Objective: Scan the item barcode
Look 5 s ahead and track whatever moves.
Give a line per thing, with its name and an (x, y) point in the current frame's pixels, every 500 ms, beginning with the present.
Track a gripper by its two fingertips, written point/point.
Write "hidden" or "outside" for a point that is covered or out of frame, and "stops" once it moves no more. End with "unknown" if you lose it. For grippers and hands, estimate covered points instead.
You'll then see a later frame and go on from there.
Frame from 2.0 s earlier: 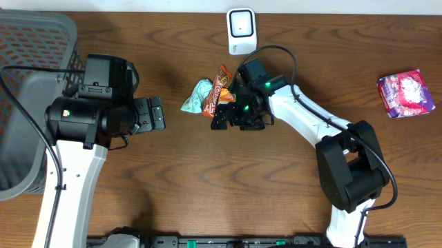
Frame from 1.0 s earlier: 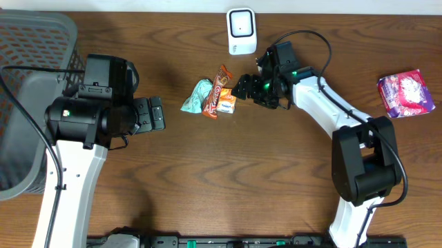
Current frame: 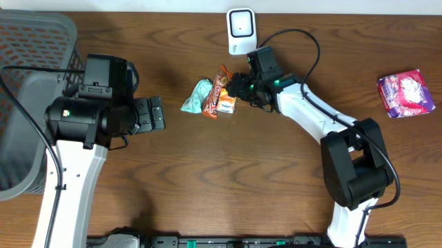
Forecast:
small orange packet: (227, 101) (226, 101) (227, 103) (229, 107) (252, 104) (254, 114) (254, 118) (249, 121) (246, 122) stops
robot's right gripper: (227, 87)/(244, 93) (225, 97)/(240, 102) (226, 100)/(236, 104) (232, 106)/(232, 106) (255, 103)/(255, 103) (258, 115)/(258, 115) (257, 116)/(257, 116) (249, 119)/(249, 119) (248, 121)/(248, 121) (248, 120)/(248, 120) (245, 123)/(245, 123)

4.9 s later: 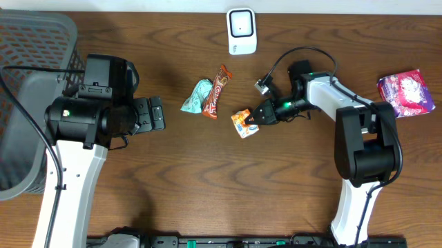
small orange packet: (244, 123) (245, 121) (255, 96) (261, 72) (261, 50) (261, 28) hidden hidden hidden hidden (365, 63)
robot's right gripper: (247, 121)/(247, 121) (244, 123)/(244, 123) (261, 91)/(261, 91) (268, 72)/(268, 72) (262, 49)/(262, 49) (269, 24)/(269, 24) (267, 11)/(267, 11) (251, 15)/(251, 15) (248, 18)/(248, 18) (298, 16)/(298, 16) (368, 55)/(368, 55)

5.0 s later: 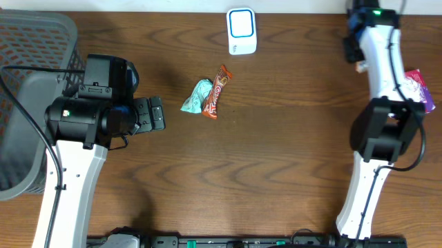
small orange packet: (365, 63) (368, 72) stops
red candy bar: (217, 92) (217, 92) (217, 92) (217, 92) (217, 92) (217, 92) (217, 92) (217, 92) (218, 92) (225, 92) (232, 87)
robot's right gripper: (368, 55)/(368, 55) (363, 64)/(398, 67) (325, 25)/(361, 26) (245, 51)/(274, 47) (219, 69)/(251, 66) (224, 66)/(246, 70) (207, 94)/(223, 97) (210, 101)/(224, 104) (209, 94)/(222, 98) (224, 99)/(224, 99) (234, 97)/(234, 97)

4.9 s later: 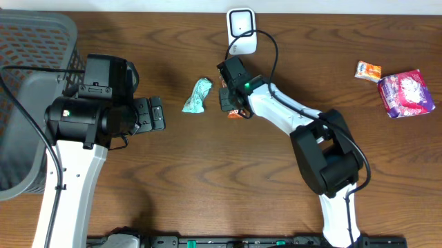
red candy bar: (230, 91) (242, 72) (254, 66) (252, 39) (250, 20) (263, 36) (308, 55) (353, 74) (387, 94) (381, 97) (377, 99)
pink and purple package: (405, 94) (405, 94) (405, 94) (405, 94) (405, 94) (405, 94) (405, 94) (405, 94) (407, 94) (411, 94) (414, 94)
robot's right gripper: (232, 99)/(232, 99) (245, 77)/(245, 77) (256, 72)/(256, 72) (250, 47)/(250, 47) (247, 24)/(247, 24) (250, 38)/(250, 38) (316, 50)/(316, 50) (355, 81)/(355, 81) (381, 100)/(390, 101) (375, 97)/(410, 104) (353, 58)/(386, 64)

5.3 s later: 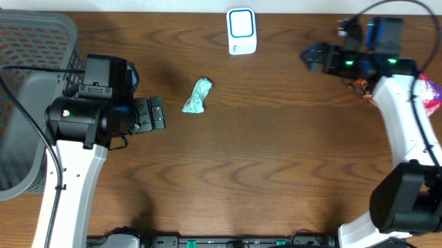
mint green packet: (198, 96) (198, 96) (198, 96) (198, 95) (201, 91) (202, 91) (203, 91) (207, 95) (216, 105) (225, 110) (234, 115)
robot's right gripper: (298, 55)/(324, 61) (217, 76)/(242, 80) (187, 93)/(208, 94) (196, 104)/(210, 104) (224, 114)/(236, 115) (218, 90)/(237, 89) (200, 71)/(218, 69) (196, 92)/(208, 90) (213, 109)/(217, 108) (223, 121)/(233, 119) (230, 114)/(245, 113)

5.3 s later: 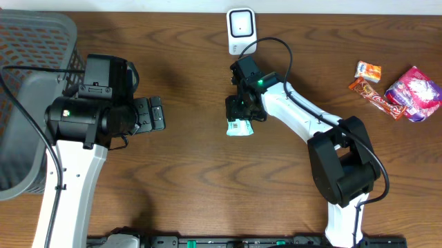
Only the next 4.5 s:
mint green packet: (239, 118) (252, 106) (265, 95) (273, 88) (266, 98) (259, 107) (253, 115) (253, 115) (245, 115) (237, 68)
robot's right gripper: (228, 115)/(245, 114) (233, 113)/(236, 113) (259, 108)/(259, 108) (276, 103)/(276, 103) (228, 120)/(240, 115) (223, 106)/(245, 99) (242, 100)/(264, 98) (246, 111)/(263, 109) (245, 119)/(247, 118) (235, 68)/(237, 68)

